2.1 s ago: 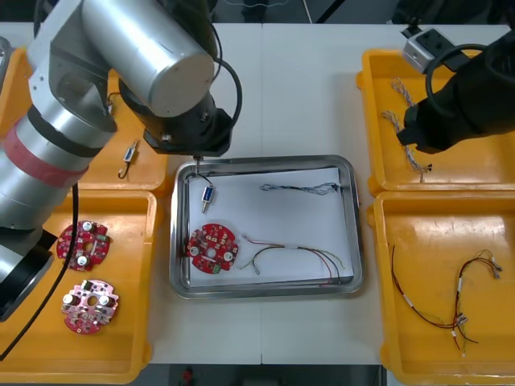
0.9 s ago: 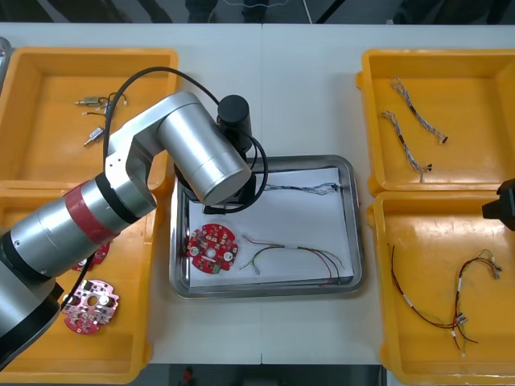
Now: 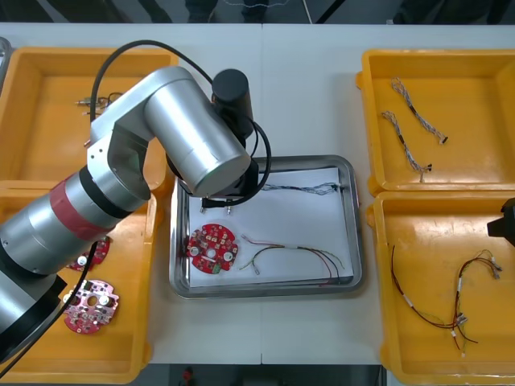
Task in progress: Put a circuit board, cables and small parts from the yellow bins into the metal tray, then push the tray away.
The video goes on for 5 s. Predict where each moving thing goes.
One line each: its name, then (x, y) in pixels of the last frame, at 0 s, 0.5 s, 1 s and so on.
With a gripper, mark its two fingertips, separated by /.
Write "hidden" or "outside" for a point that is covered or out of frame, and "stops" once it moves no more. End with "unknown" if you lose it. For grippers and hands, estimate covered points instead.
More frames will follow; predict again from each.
robot's left gripper: (242, 189)/(216, 189) (205, 165)/(176, 167) (137, 143)/(106, 148) (82, 162)/(51, 161) (57, 177)/(25, 177) (34, 195)/(1, 193) (29, 197)/outside (33, 193)/(0, 192) stops
robot's right gripper: (489, 231)/outside (488, 231)/outside (477, 225)/(509, 223) (400, 211)/(426, 198) (316, 230)/(336, 208) (288, 267)/(294, 237) (276, 286)/(276, 255) (267, 298)/(268, 268) (269, 305)/(270, 276) (271, 300)/(271, 283) (266, 291)/(266, 282)

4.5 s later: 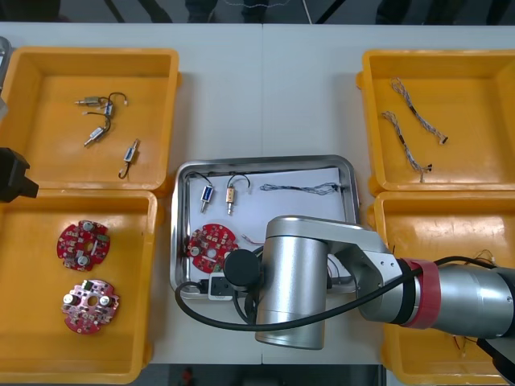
small brass solenoid with wire: (231, 194) (229, 187) (229, 178) (233, 161) (235, 144) (234, 127) (233, 113) (237, 100) (240, 85) (241, 73) (241, 65)
metal tray with white liner: (266, 227) (262, 220) (260, 211) (263, 193) (264, 174) (263, 156) (263, 140) (266, 126) (267, 111) (267, 99) (267, 90)
round red circuit board: (212, 249) (209, 240) (207, 229) (211, 211) (214, 192) (212, 175) (213, 160) (217, 146) (219, 128) (219, 113) (219, 105)
small blue solenoid with wire: (207, 193) (205, 185) (204, 176) (208, 159) (211, 142) (210, 126) (209, 112) (213, 100) (217, 84) (219, 72) (219, 64)
twisted black and white cable: (302, 188) (300, 183) (299, 176) (301, 159) (302, 143) (300, 127) (298, 112) (301, 99) (304, 87) (304, 76) (303, 68)
multicolored wire harness: (293, 254) (289, 247) (286, 237) (289, 218) (291, 199) (288, 181) (288, 164) (291, 150) (291, 135) (290, 123) (290, 115)
robot's right gripper: (271, 300)/(271, 283) (266, 291)/(266, 282) (262, 279)/(262, 271) (266, 262)/(266, 254) (266, 236)/(266, 228) (263, 216)/(263, 209) (265, 200)/(265, 193) (269, 185)/(269, 179) (268, 166)/(269, 160) (266, 151)/(267, 145) (267, 141)/(267, 135)

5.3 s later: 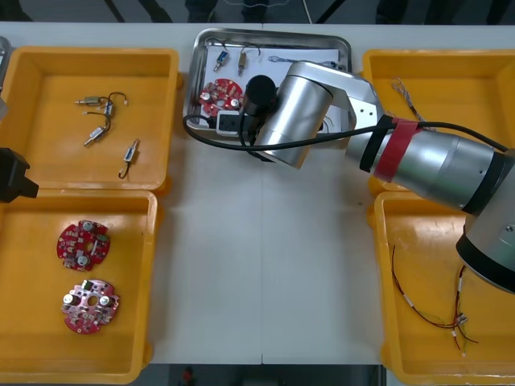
robot's right gripper: (266, 136)/(267, 130) (265, 136)/(266, 123) (265, 143)/(267, 119) (258, 162)/(261, 135) (285, 182)/(298, 156) (314, 177)/(339, 162) (395, 197)/(424, 191) (463, 203)/(495, 203) (494, 214)/outside (498, 219)/outside (497, 219)/outside

